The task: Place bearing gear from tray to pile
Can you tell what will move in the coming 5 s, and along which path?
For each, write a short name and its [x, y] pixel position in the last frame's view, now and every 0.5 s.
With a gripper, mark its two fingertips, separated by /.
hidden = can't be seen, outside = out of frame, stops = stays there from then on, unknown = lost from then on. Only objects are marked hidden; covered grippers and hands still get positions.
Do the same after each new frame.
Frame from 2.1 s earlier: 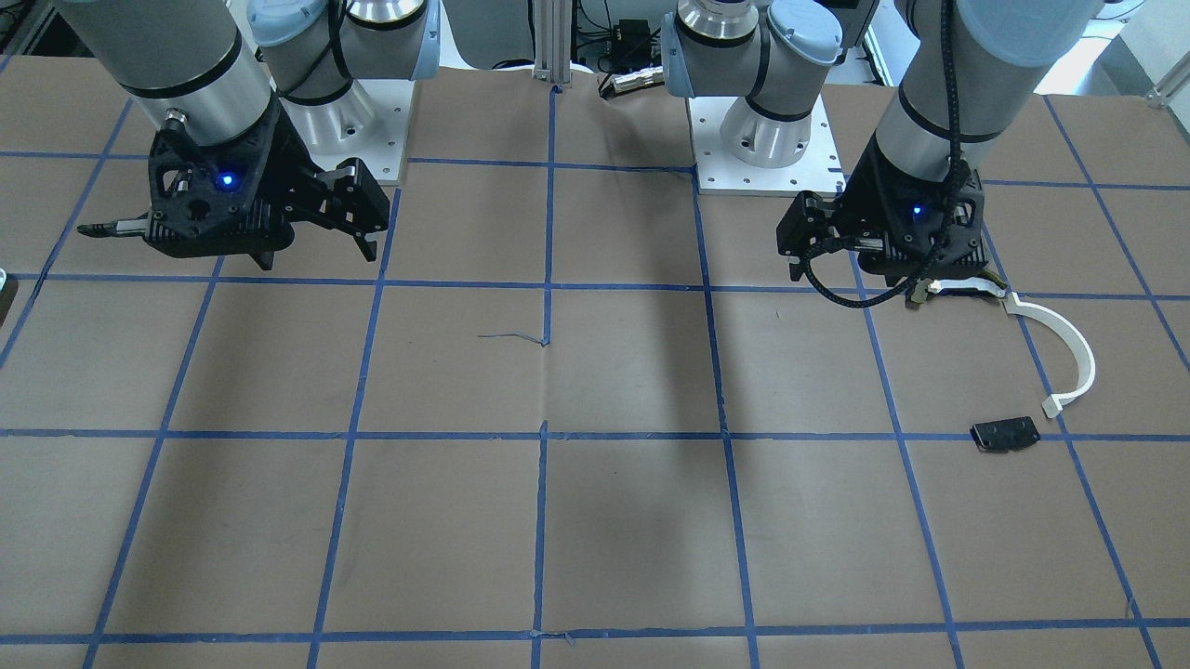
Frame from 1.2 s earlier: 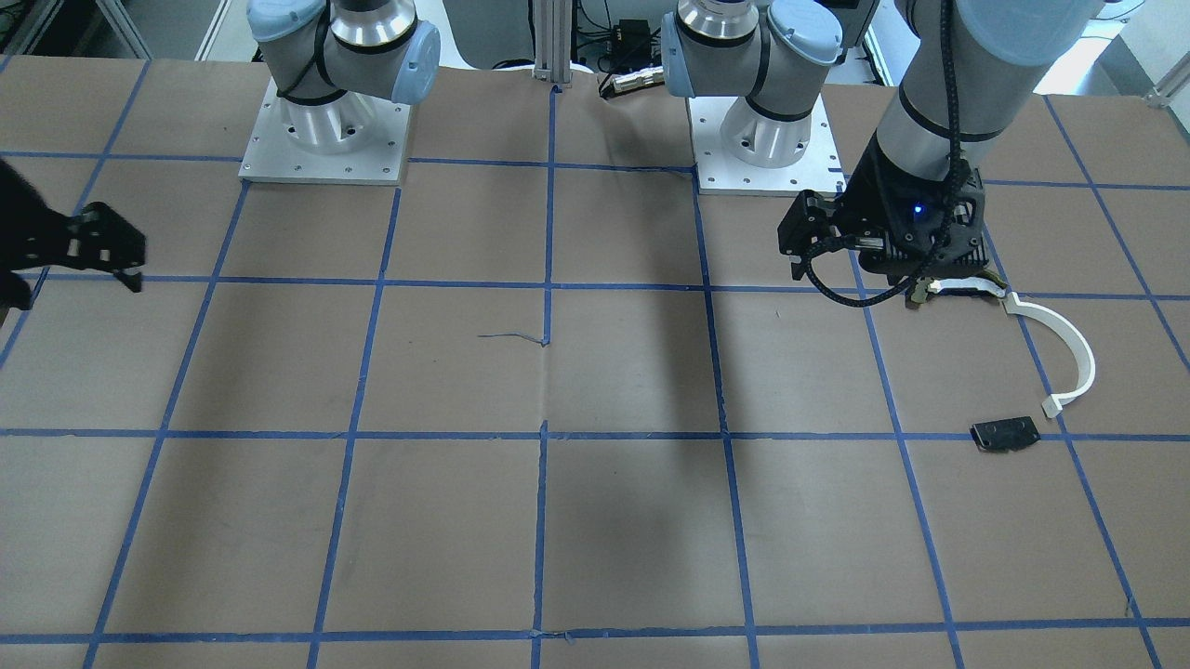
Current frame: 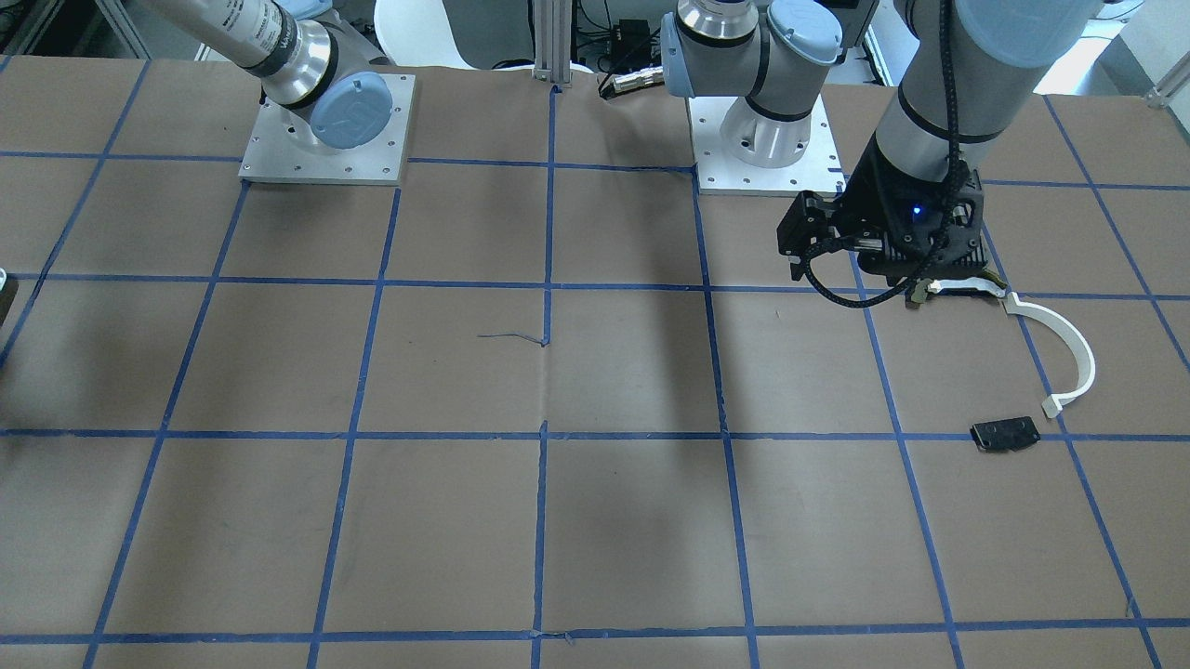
robot's right gripper: outside outside outside outside outside outside outside [29, 388]/[13, 400] [305, 395]/[288, 404] [543, 378]/[528, 382] [598, 381]/[569, 385]

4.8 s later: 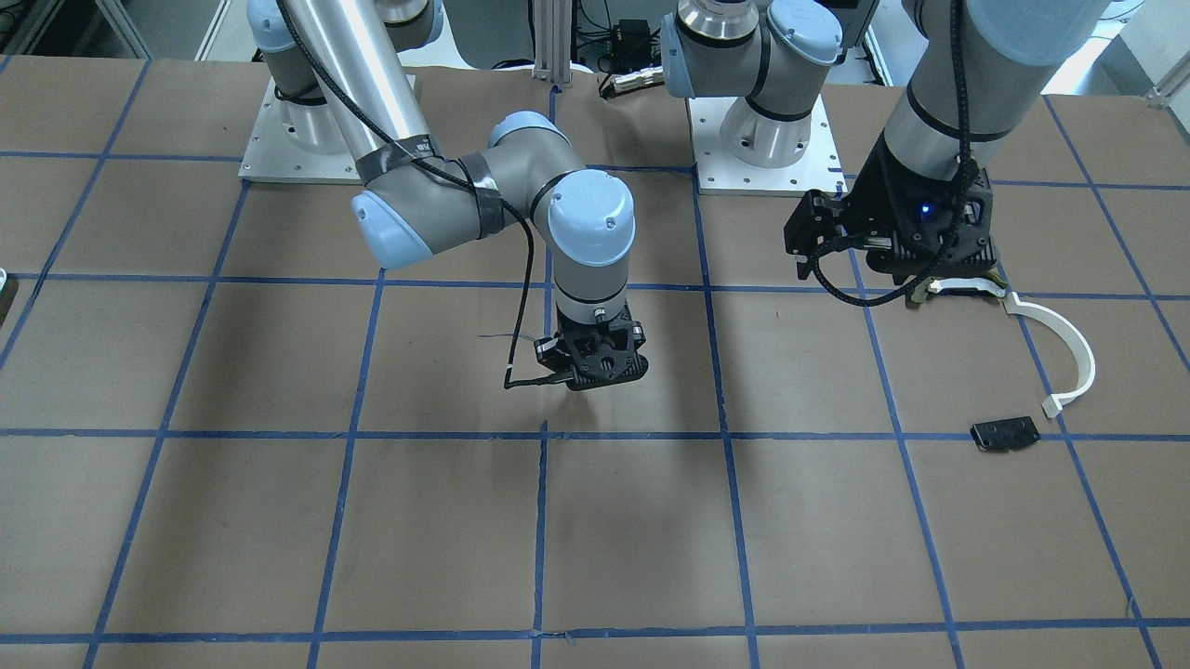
robot's left gripper: [889, 279]/[803, 274] [889, 279]/[803, 274] [853, 297]/[770, 289] [730, 333]/[655, 319] [657, 375]/[590, 358] [633, 399]/[571, 381] [613, 400]/[556, 381] [614, 392]/[561, 374] [608, 386]/[572, 374] [607, 379]/[592, 374] [727, 404]/[710, 399]
robot's right gripper: [594, 374]/[579, 377] [526, 407]/[462, 405] [218, 399]/[140, 384] outside outside outside outside outside outside outside [193, 436]/[171, 436]

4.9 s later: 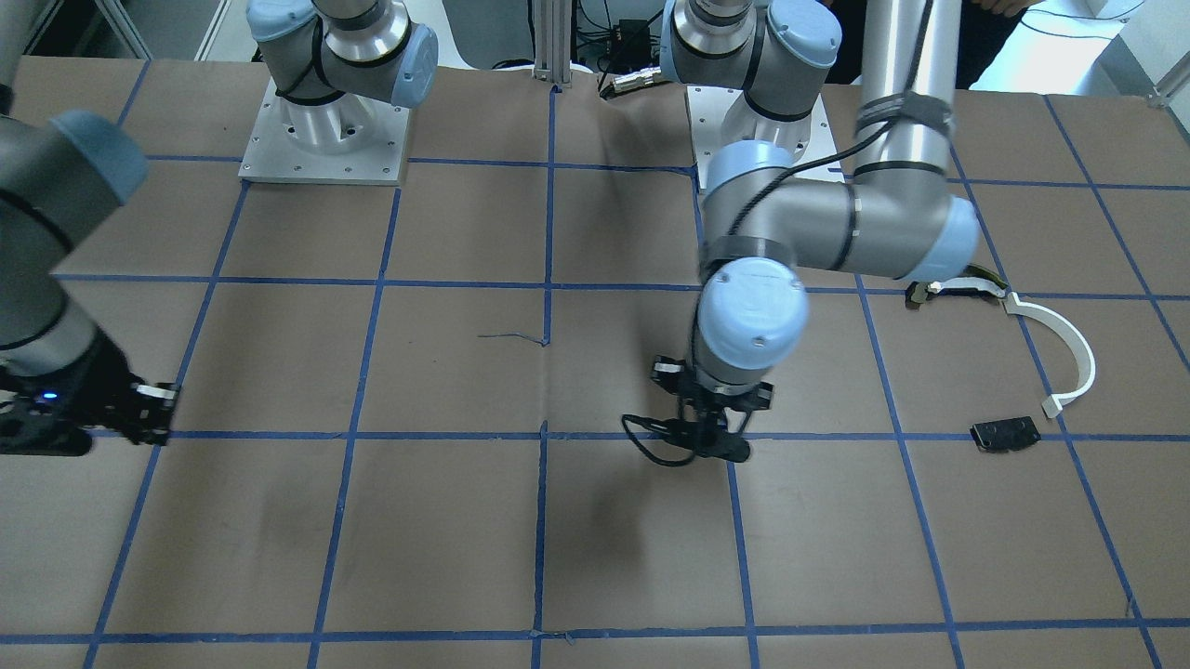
robot's left gripper: [706, 401]/[689, 397] [870, 406]/[851, 401] [958, 395]/[941, 392] [1004, 371]/[989, 368] [999, 358]/[984, 356] [1002, 354]/[988, 352] [1025, 358]/[981, 353] [1019, 406]/[953, 403] [859, 432]/[786, 426] [691, 402]/[621, 393] [636, 377]/[572, 366]
robot's right gripper: [159, 435]/[137, 435] [472, 404]/[454, 403] [597, 371]/[579, 369] [555, 388]/[500, 388] [358, 339]/[261, 343] [336, 209]/[224, 215] [341, 246]/[240, 253] [330, 268]/[230, 273] stops

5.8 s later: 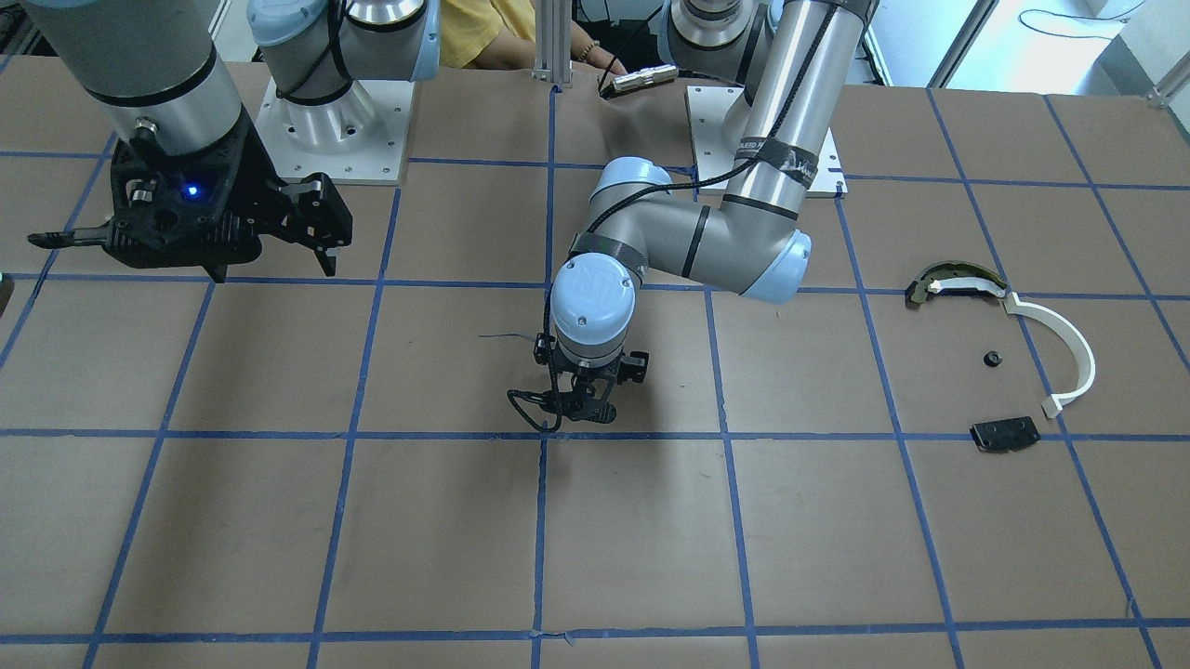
robot's left gripper: [620, 376]/[564, 366] [604, 375]/[578, 370] [605, 380]/[585, 376] [708, 404]/[686, 403] [921, 394]/[898, 396] [995, 348]/[977, 351] [992, 348]/[975, 351] [990, 354]/[973, 357] [989, 359]/[973, 363] [995, 359]/[969, 364] [1015, 360]/[973, 369]

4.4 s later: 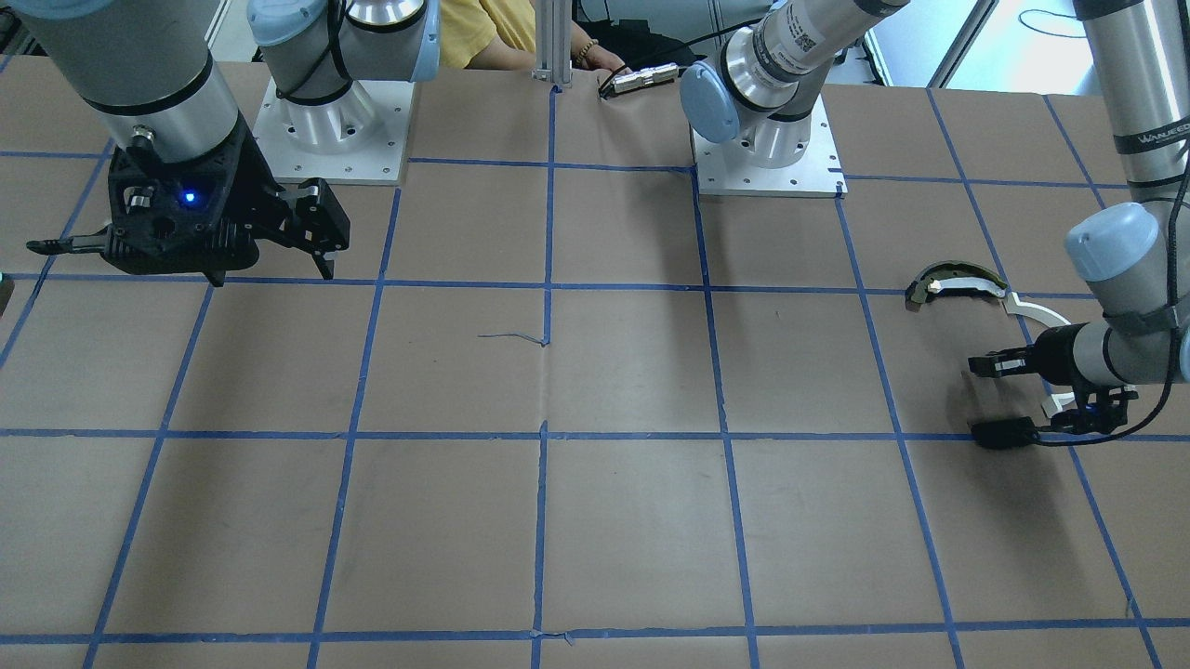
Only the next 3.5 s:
robot's left gripper: [992, 360]/[971, 364] [1008, 358]/[971, 366] [1052, 375]/[986, 382] [1053, 327]/[971, 329] [939, 283]/[850, 283] [896, 274]/[809, 280] [839, 274]/[756, 270] [848, 272]/[765, 266]

